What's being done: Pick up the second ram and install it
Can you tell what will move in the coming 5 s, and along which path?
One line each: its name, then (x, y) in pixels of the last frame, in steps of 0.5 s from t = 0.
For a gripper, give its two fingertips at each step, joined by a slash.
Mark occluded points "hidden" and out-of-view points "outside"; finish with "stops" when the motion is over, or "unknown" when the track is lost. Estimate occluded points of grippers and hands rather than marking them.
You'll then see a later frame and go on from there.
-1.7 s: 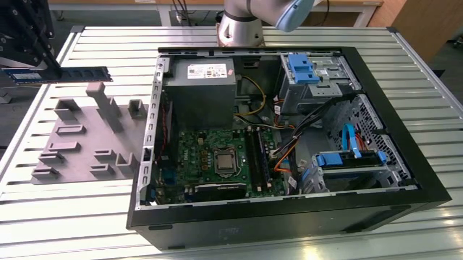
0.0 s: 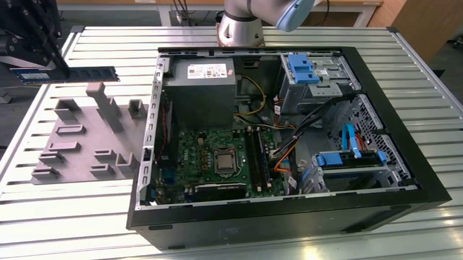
blue RAM stick: (66, 75) (69, 75) (72, 75) (76, 75) (79, 75) (82, 74) (85, 74) (88, 74) (90, 74) (93, 74) (95, 74)
gripper: (67, 88)/(67, 90) (70, 88)/(69, 90) (73, 88)/(72, 90) (76, 87)/(76, 90) (79, 87)/(79, 89) (82, 87)/(81, 89) (85, 87)/(84, 89) (88, 87)/(87, 89) (90, 87)/(90, 89) (93, 87)/(92, 89) (95, 87)/(94, 89)

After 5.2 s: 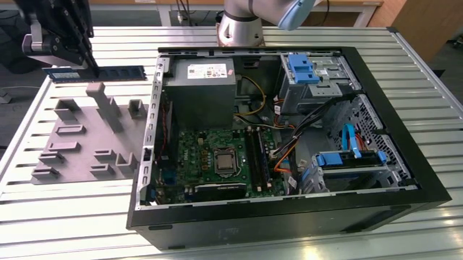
blue RAM stick: (95, 74) (97, 74) (99, 74) (101, 74) (103, 74) (105, 74) (107, 74) (108, 74) (110, 74) stops
gripper: (96, 87)/(95, 89) (98, 87)/(97, 89) (99, 87)/(99, 89) (101, 87)/(101, 89) (103, 87)/(103, 89) (105, 87)/(104, 89) (106, 87)/(106, 89) (108, 86)/(108, 89) (110, 86)/(109, 89) stops

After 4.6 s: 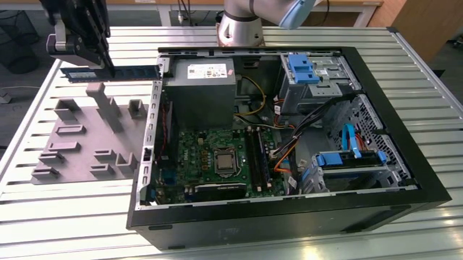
blue RAM stick: (111, 74) (113, 74) (114, 74) (115, 74) (116, 74) (117, 74) (119, 74) (122, 74) (127, 74) (132, 74) (135, 74)
gripper: (111, 86)/(110, 88) (112, 86)/(112, 88) (113, 86)/(113, 88) (114, 86)/(114, 88) (116, 86)/(115, 88) (117, 86)/(117, 88) (118, 86)/(118, 88) (120, 86)/(120, 88) (125, 86)/(125, 88) (130, 86)/(129, 88) (133, 86)/(133, 88)

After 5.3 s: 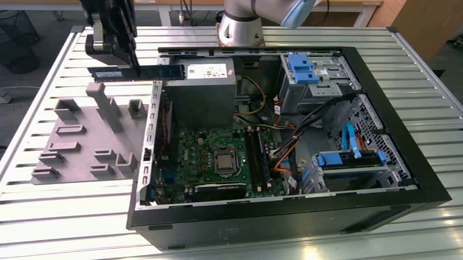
blue RAM stick: (137, 74) (140, 73) (142, 73) (144, 73) (146, 73) (148, 73) (152, 73) (156, 73) (161, 73) (168, 73) (177, 73)
gripper: (135, 86)/(134, 88) (137, 86)/(137, 88) (139, 86)/(139, 88) (141, 86)/(141, 88) (143, 85)/(143, 87) (145, 85)/(145, 87) (147, 85)/(147, 87) (152, 85)/(151, 87) (156, 85)/(156, 87) (165, 85)/(164, 87) (172, 85)/(172, 87)

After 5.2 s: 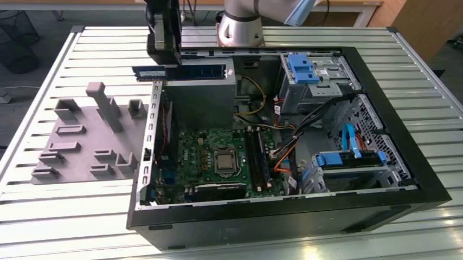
blue RAM stick: (180, 73) (183, 73) (189, 73) (195, 72) (198, 72) (201, 72) (203, 72) (208, 72) (217, 72) (226, 72) (234, 72)
gripper: (174, 85)/(174, 87) (179, 85)/(179, 87) (182, 85)/(182, 87) (189, 84)/(189, 86) (196, 84)/(196, 86) (198, 84)/(198, 86) (198, 84)/(198, 86) (202, 84)/(202, 86) (212, 84)/(212, 86) (220, 83)/(220, 85) (227, 83)/(228, 85)

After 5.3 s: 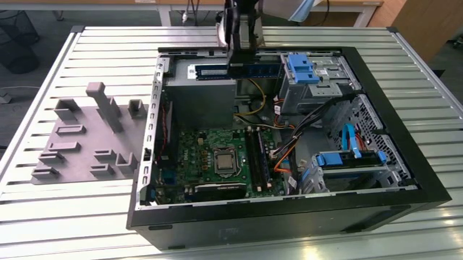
blue RAM stick: (239, 71) (246, 71) (252, 71) (254, 71) (255, 71) stops
gripper: (231, 83)/(232, 85) (238, 83)/(238, 85) (246, 83)/(246, 85) (248, 82)/(249, 84) stops

